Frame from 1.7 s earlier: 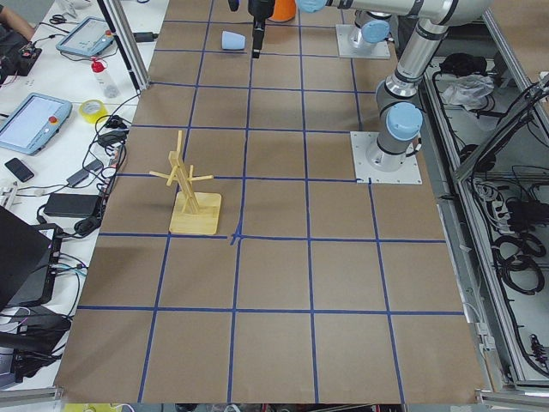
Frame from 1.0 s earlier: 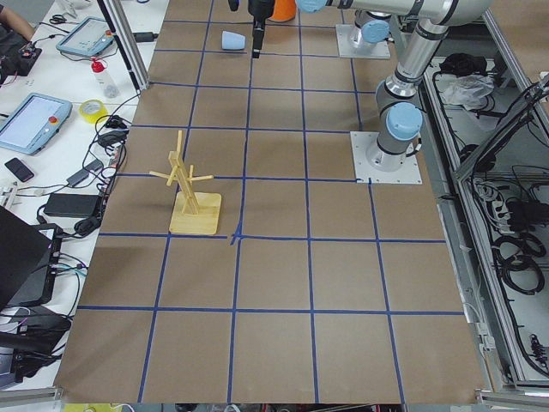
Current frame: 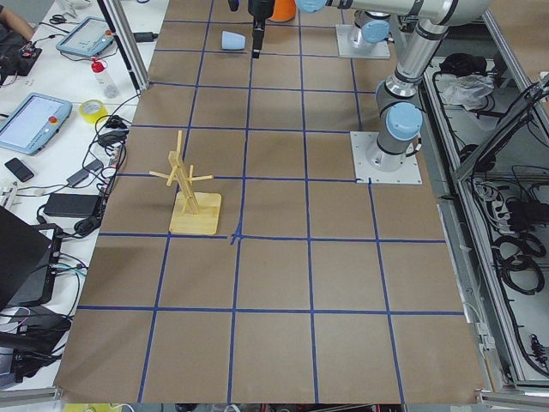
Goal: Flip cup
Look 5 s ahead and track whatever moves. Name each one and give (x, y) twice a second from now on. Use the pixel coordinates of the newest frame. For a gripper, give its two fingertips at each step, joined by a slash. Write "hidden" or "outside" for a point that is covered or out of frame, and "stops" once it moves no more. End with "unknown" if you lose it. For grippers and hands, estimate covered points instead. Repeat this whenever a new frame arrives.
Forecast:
robot's right gripper: outside outside (237, 4)/outside (234, 8)/outside (229, 12)/outside (228, 14)/(231, 1) (224, 18)/(227, 6) (226, 24)/(228, 12) (229, 30)/(231, 17) (228, 33)/(230, 21) (227, 37)/(229, 25)

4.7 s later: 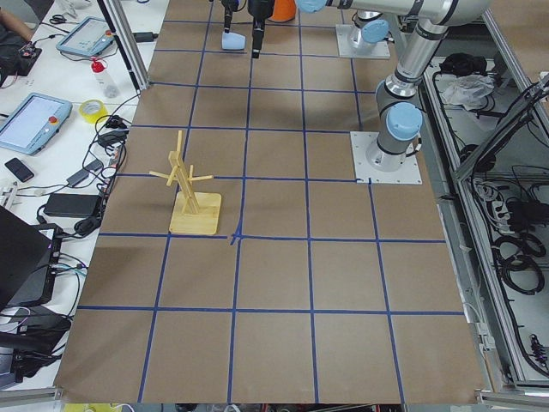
light blue cup: (233, 40) (233, 40) (233, 40) (233, 40) (233, 40) (233, 40) (233, 38) (233, 34) (233, 34) (235, 42) (238, 55)
robot's right gripper: (227, 35)/(229, 23) (229, 39)/(231, 27) (229, 44)/(231, 32) (228, 48)/(230, 36) (228, 50)/(229, 38) (228, 51)/(230, 39) (229, 52)/(230, 42) (228, 47)/(229, 43) (227, 40)/(228, 37) (231, 50)/(231, 47) (237, 63)/(235, 60)

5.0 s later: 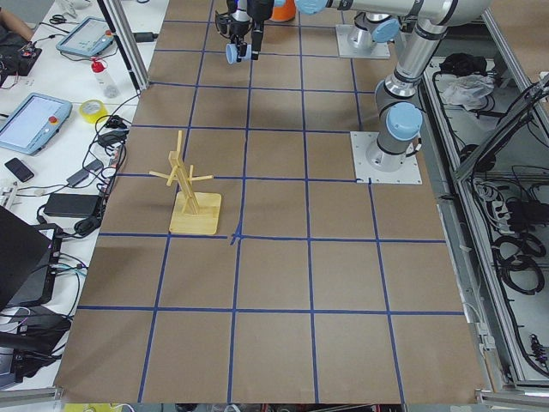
light blue cup: (238, 53) (240, 67) (244, 77) (249, 86) (248, 90) (247, 94) stops
robot's left gripper: (254, 60)/(255, 44) (254, 60)/(255, 44) (254, 61)/(255, 44) (254, 60)/(255, 44) (254, 60)/(255, 44) (254, 60)/(255, 44) (255, 60)/(255, 44) (255, 61)/(255, 44) (259, 70)/(260, 53) (252, 87)/(253, 68) (246, 93)/(246, 72)
robot's right gripper: (237, 62)/(235, 58) (246, 77)/(242, 74) (252, 84)/(246, 83) (252, 93)/(246, 93) (251, 98)/(245, 98) (255, 94)/(239, 93) (253, 67)/(233, 64) (249, 39)/(230, 33) (246, 33)/(230, 25) (246, 29)/(234, 19) (243, 21)/(237, 9)

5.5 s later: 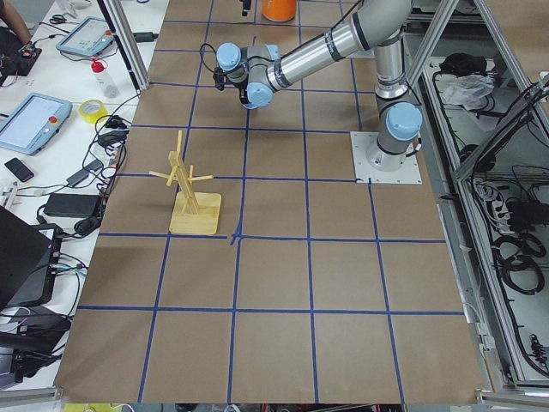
light blue cup: (250, 96) (249, 93) (248, 90) (237, 95) (226, 101) (212, 119) (200, 136) (201, 137) (208, 141) stops
robot's left gripper: (247, 100)/(246, 80) (249, 99)/(246, 79) (247, 81)/(246, 76) (234, 70)/(234, 69) (225, 85)/(225, 85) (214, 104)/(214, 104) (199, 127)/(199, 126) (201, 125)/(201, 124) (208, 130)/(208, 130) (212, 130)/(212, 129) (209, 121)/(209, 111)
robot's right gripper: (245, 19)/(242, 5) (247, 17)/(246, 4) outside (270, 3)/outside outside outside outside outside outside stops

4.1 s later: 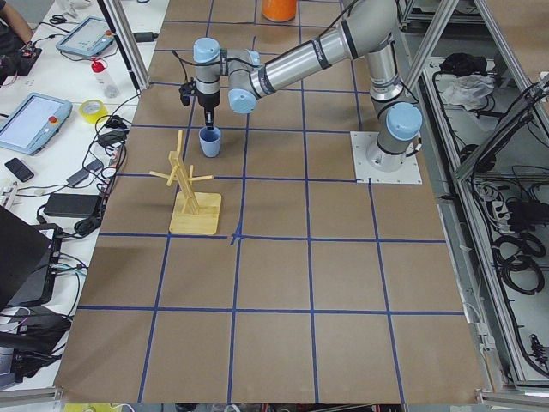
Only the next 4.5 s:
robot's left gripper: (210, 130)/(210, 130) (212, 130)/(212, 128) (211, 114)/(211, 101) (226, 76)/(227, 60) (245, 49)/(245, 34) (242, 43)/(244, 28) (242, 40)/(243, 23) (246, 42)/(247, 24) (249, 46)/(250, 29) (251, 47)/(252, 30)

